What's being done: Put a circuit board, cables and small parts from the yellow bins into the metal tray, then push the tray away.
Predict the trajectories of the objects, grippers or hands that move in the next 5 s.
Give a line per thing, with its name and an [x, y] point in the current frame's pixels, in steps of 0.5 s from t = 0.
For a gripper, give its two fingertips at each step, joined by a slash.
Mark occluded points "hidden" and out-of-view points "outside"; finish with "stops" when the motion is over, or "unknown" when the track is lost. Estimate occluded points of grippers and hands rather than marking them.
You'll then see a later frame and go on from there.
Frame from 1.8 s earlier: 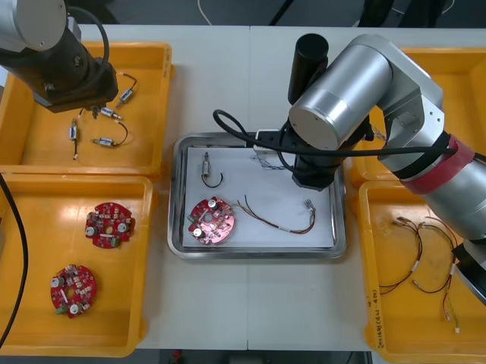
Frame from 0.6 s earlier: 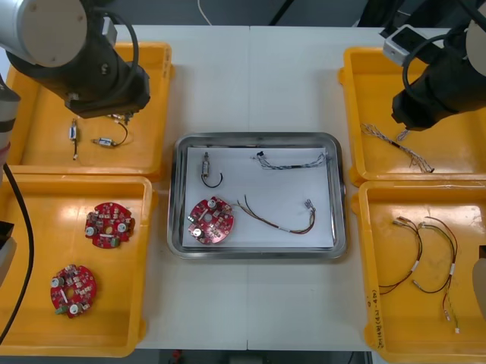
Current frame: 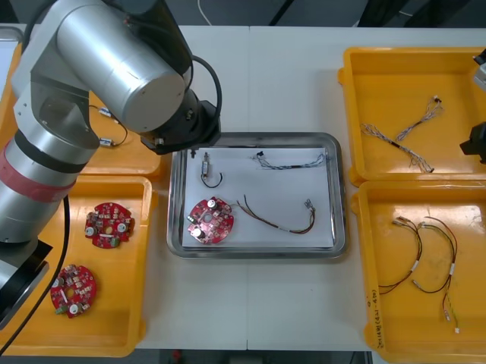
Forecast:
small silver part with black wire: [192, 149] hidden hidden hidden hidden hidden [225, 168] stops
left gripper: [188, 149]/[196, 150] [213, 161]/[221, 162] [219, 169]/[227, 169] [220, 170]/[229, 171] [217, 169]/[229, 170] [209, 159]/[222, 160] [183, 144]/[197, 146] [133, 131]/[146, 134] [86, 138]/[99, 140] [46, 155]/[58, 158] [24, 173]/[36, 177]
right gripper: [469, 154]/[476, 145] [479, 178]/[484, 170] [478, 184]/[484, 176] [475, 196]/[483, 187] [474, 203]/[482, 194] [474, 203]/[481, 195] [465, 204]/[472, 195] [433, 211]/[441, 202] [383, 226]/[389, 215] [335, 244]/[340, 234] [306, 258]/[310, 247]

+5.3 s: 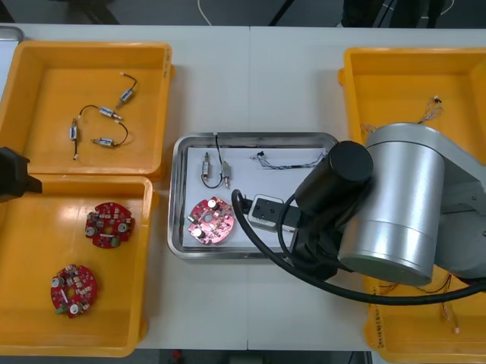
metal tray: [257, 195] [257, 195] [257, 195] [257, 195] [257, 195] [257, 195] [257, 198] [258, 195] [256, 185] [258, 173] [257, 160]
small silver part with black wire: [225, 168] [225, 168] [225, 168] [225, 168] [225, 168] [225, 168] [225, 171] [227, 168] [225, 160] [226, 149] [225, 136]
left gripper: [18, 183]/[30, 187] [14, 192]/[25, 196] [17, 195]/[29, 199] stops
right gripper: [298, 258]/[301, 246] [279, 262]/[281, 250] [269, 265]/[270, 253] [260, 265]/[260, 253] [257, 263]/[258, 251] [255, 262]/[256, 250] [254, 260]/[255, 255] [254, 256]/[255, 253] [252, 245]/[253, 242] [253, 231]/[254, 227] [251, 217]/[251, 214]

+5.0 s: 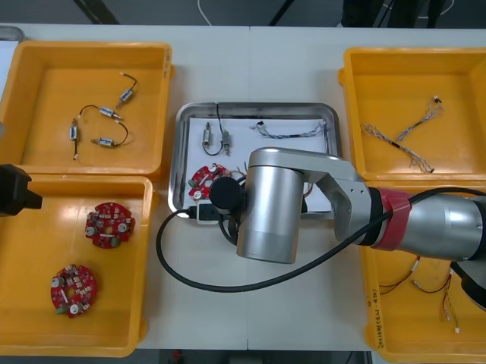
metal tray: [257, 160] [257, 143] [260, 130] [259, 122] [253, 115] [254, 106] [253, 100] [254, 97] stops
small silver part with black wire: [225, 136] [226, 121] [230, 109] [229, 102] [225, 94] [226, 86] [222, 83] [224, 79] [225, 76] [225, 76] hidden
right gripper: [251, 217]/[251, 214] [251, 198]/[251, 195] [251, 183]/[251, 180] [249, 174]/[250, 171] [242, 165]/[243, 162] [244, 156]/[245, 153] [245, 150]/[245, 147] [246, 147]/[247, 144] [247, 148]/[248, 140] [245, 151]/[247, 139] [247, 155]/[249, 143]

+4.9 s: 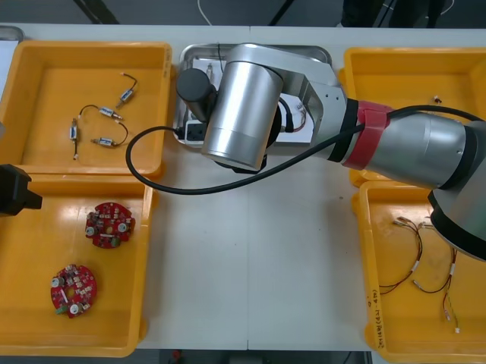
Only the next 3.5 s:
right gripper: [243, 153]/[245, 141] [263, 162]/[266, 149] [294, 165]/[298, 154] [357, 159]/[364, 149] [431, 182]/[438, 173] [454, 193]/[461, 184] [473, 203]/[480, 194] [475, 206]/[482, 196]

